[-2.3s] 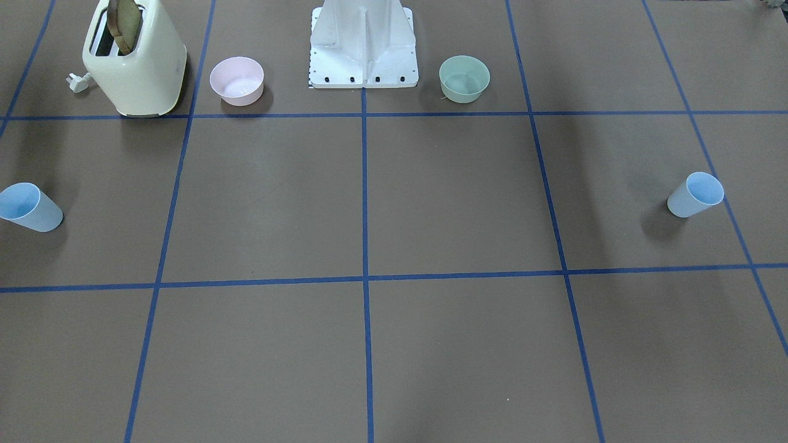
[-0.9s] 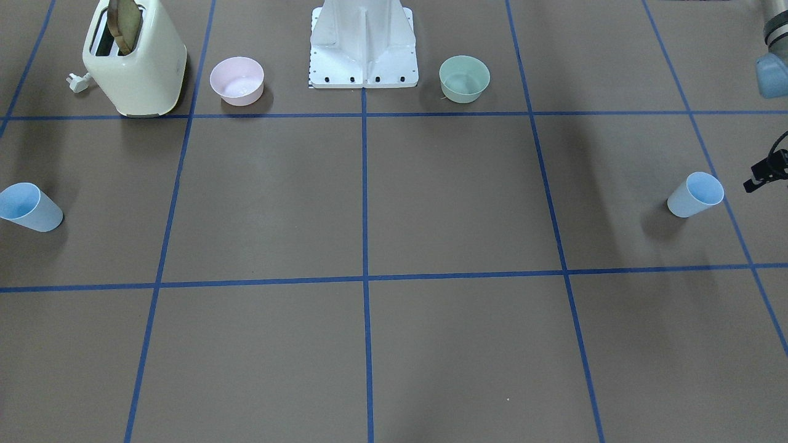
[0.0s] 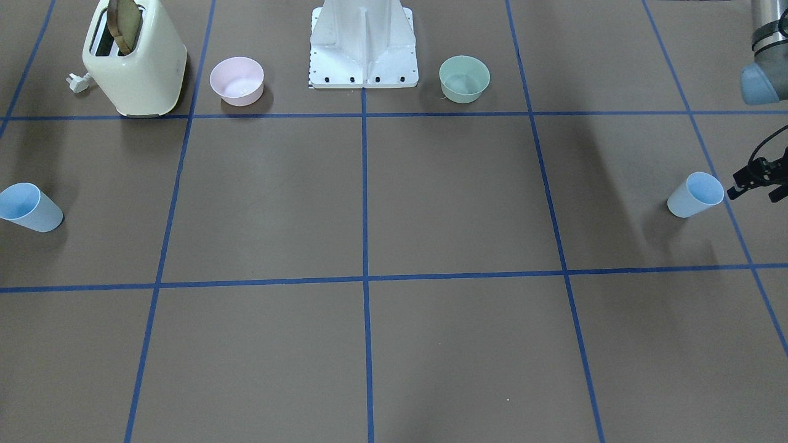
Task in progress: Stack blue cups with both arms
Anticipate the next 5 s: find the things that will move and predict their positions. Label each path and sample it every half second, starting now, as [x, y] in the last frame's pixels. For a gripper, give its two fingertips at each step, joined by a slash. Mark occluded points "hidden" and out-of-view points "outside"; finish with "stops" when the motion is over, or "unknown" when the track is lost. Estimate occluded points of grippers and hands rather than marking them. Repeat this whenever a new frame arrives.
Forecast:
light blue cup: [694, 196] [694, 196] [694, 196] [694, 195] [692, 195] [671, 197] [623, 202] [555, 198] [487, 195] [435, 180] [408, 175]
robot's left gripper: [771, 200]/[732, 196] [755, 194]/[718, 189] [739, 194]/[710, 190] [725, 194]/[709, 192] [716, 193]/[716, 193] [706, 191]/[705, 191] [637, 201]/[636, 201] [531, 198]/[530, 198] [502, 191]/[501, 191] [453, 174]/[452, 174] [418, 169]/[417, 170]

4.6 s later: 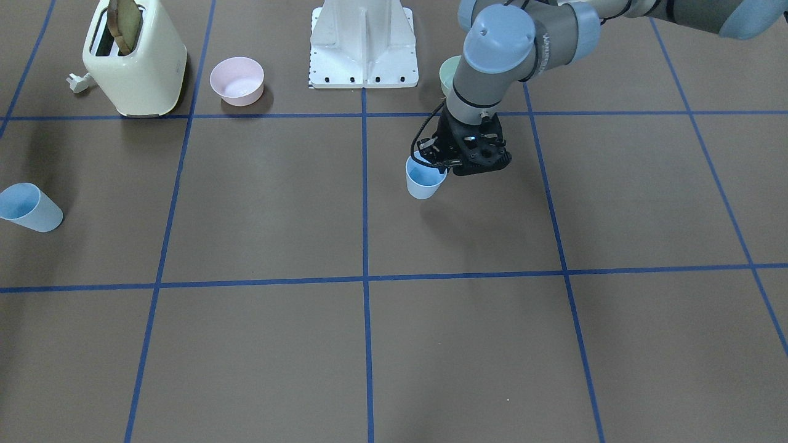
light blue cup: [425, 176] [404, 174] [386, 176] [372, 183] [364, 187] stops
robot's left gripper: [444, 171]/[443, 171] [415, 170]/[414, 170] [407, 169]/[406, 169] [388, 179]/[387, 179] [384, 182]/[383, 182] [384, 182]/[383, 182] [383, 182]/[382, 182] [382, 182]/[381, 182] [382, 182]/[379, 183] [391, 180]/[371, 183] [403, 178]/[368, 180]
robot's right gripper: outside outside [2, 203]/outside [10, 209]/outside stops

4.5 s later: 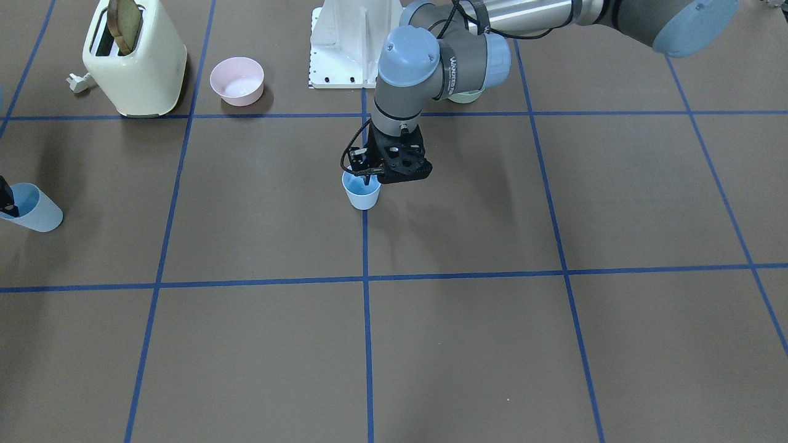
light blue cup: [31, 208] [30, 208] [29, 208] [50, 203] [122, 188] [194, 173] [264, 159] [321, 149] [345, 153] [360, 158] [361, 163]
robot's left gripper: [389, 181]/[373, 183] [402, 178]/[368, 180] [420, 180]/[381, 182] [461, 191]/[421, 192] [506, 202]/[465, 200] [561, 214]/[518, 210] [618, 220]/[574, 213] [636, 218]/[593, 210] stops
robot's right gripper: [13, 212]/outside [14, 212]/outside [6, 214]/[4, 215] outside [27, 198]/[24, 199] [155, 181]/[153, 181] [250, 168]/[248, 168] [305, 152]/[303, 152] [335, 154]/[334, 154] [341, 165]/[339, 166] [341, 170]/[339, 170]

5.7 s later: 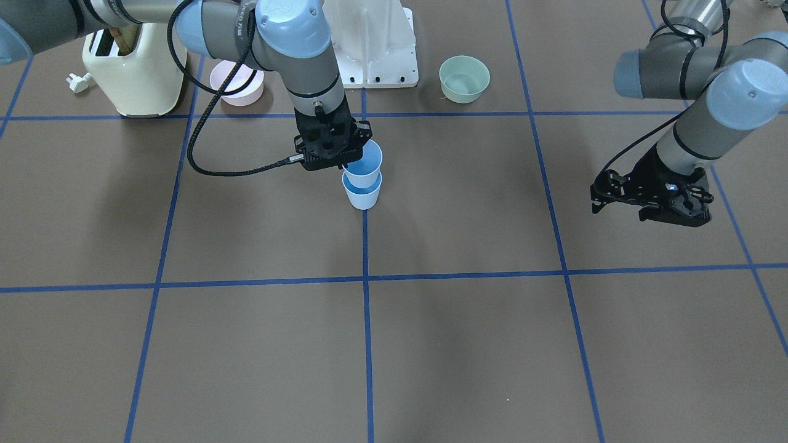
light blue cup: [362, 164] [363, 166] [363, 169] [362, 171] [362, 175] stops
robot's left gripper: [639, 217]/[596, 210] [639, 217]/[596, 210] [638, 218]/[595, 210] [638, 218]/[594, 210] [638, 218]/[594, 211] [638, 218]/[593, 210] [638, 217]/[593, 210] [662, 217]/[616, 208] [725, 221]/[671, 208] outside/[758, 210] outside
robot's right gripper: [343, 169]/[342, 169] [343, 170]/[341, 171] [345, 174]/[343, 174] [343, 176]/[341, 177] [342, 178]/[341, 178] [347, 177]/[336, 179] [358, 172]/[318, 181] [279, 191]/[226, 199] [127, 229]/[65, 227] [3, 234]/outside outside

